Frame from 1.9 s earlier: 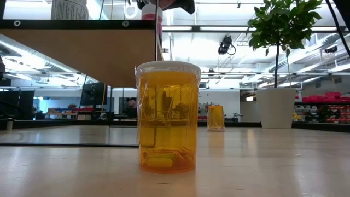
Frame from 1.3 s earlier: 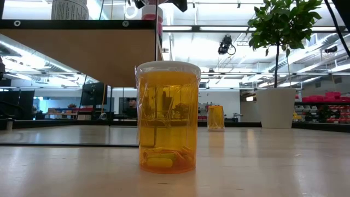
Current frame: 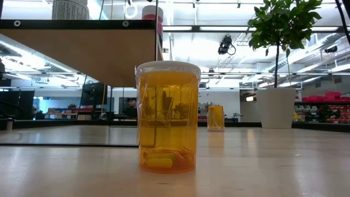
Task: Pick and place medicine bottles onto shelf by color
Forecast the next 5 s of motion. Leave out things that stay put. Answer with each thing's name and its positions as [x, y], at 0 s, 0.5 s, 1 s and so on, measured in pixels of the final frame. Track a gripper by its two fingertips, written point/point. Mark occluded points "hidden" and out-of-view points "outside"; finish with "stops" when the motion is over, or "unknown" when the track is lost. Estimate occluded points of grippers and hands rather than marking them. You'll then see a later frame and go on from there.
dark-labelled medicine bottle: hidden hidden hidden [162, 0] [149, 0] [137, 5] [131, 13] hidden hidden hidden hidden
robot's left gripper: outside outside outside outside outside outside [126, 30]/[127, 23] [120, 55]/[122, 50] [118, 56]/[121, 52] [115, 62]/[117, 59] [113, 66]/[115, 63]
robot's right gripper: outside outside outside outside/[191, 1] outside/[198, 8] outside/[200, 8] outside/[200, 8] outside/[204, 10] stops

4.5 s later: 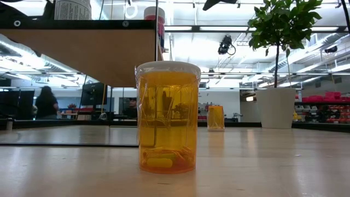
robot's left gripper: [115, 62]/[117, 59] [113, 66]/[115, 63] [113, 67]/[115, 63] [112, 68]/[115, 63] [110, 55]/[113, 48] [108, 54]/[111, 47] [110, 40]/[114, 34] [118, 47]/[122, 42] [117, 49]/[121, 45] [120, 22]/[124, 16] [112, 10]/[116, 1]
robot's right gripper: outside/[204, 10] outside/[205, 10] outside/[205, 10] outside/[203, 10] outside/[203, 10] outside/[203, 10] [196, 1]/[203, 11] [195, 1]/[202, 11] [195, 1]/[202, 11] [196, 2]/[203, 11] [215, 50]/[221, 56]

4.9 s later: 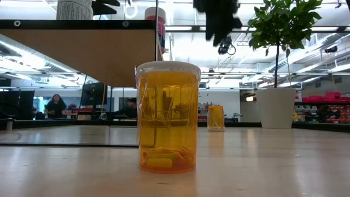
robot's left gripper: [115, 10]/[119, 2] [107, 8]/outside [109, 6]/outside [110, 6]/outside [113, 5]/outside [113, 6]/outside stops
robot's right gripper: [209, 40]/[215, 46] [224, 82]/[228, 86] [212, 92]/[215, 94] [215, 99]/[219, 102] [217, 95]/[224, 101] [207, 14]/[205, 33] outside/[185, 15] [160, 8]/[165, 34] [157, 16]/[162, 35] [152, 9]/[156, 27] [152, 8]/[155, 23]

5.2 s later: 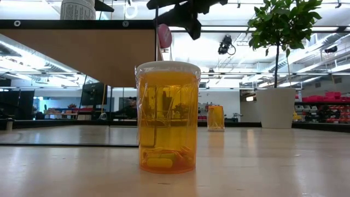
pink medicine bottle with white cap: [154, 37] [158, 40] [155, 45] [149, 49] [149, 49] hidden hidden hidden hidden hidden hidden
robot's left gripper: [112, 8]/outside [112, 8]/outside [112, 9]/outside [111, 10]/outside [111, 10]/outside outside outside outside outside outside outside
robot's right gripper: [152, 7]/[155, 23] [159, 17]/[168, 43] [151, 33]/[161, 57] [151, 40]/[162, 58] [154, 44]/[161, 55] outside outside outside outside outside outside

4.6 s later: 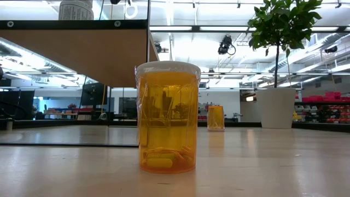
pink medicine bottle with white cap: hidden hidden hidden hidden hidden hidden hidden [153, 0] [157, 2] [141, 10] [127, 12]
robot's right gripper: outside outside outside outside outside outside outside outside/[145, 0] outside/[149, 5] outside/[138, 10] [116, 7]/[124, 22]

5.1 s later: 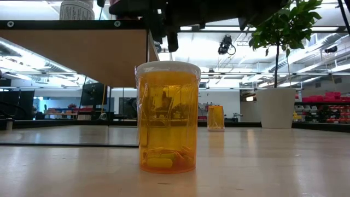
robot's right gripper: [116, 11]/[124, 26] [117, 18]/[126, 33] [118, 27]/[127, 41] outside/[138, 5] outside outside outside outside outside outside outside

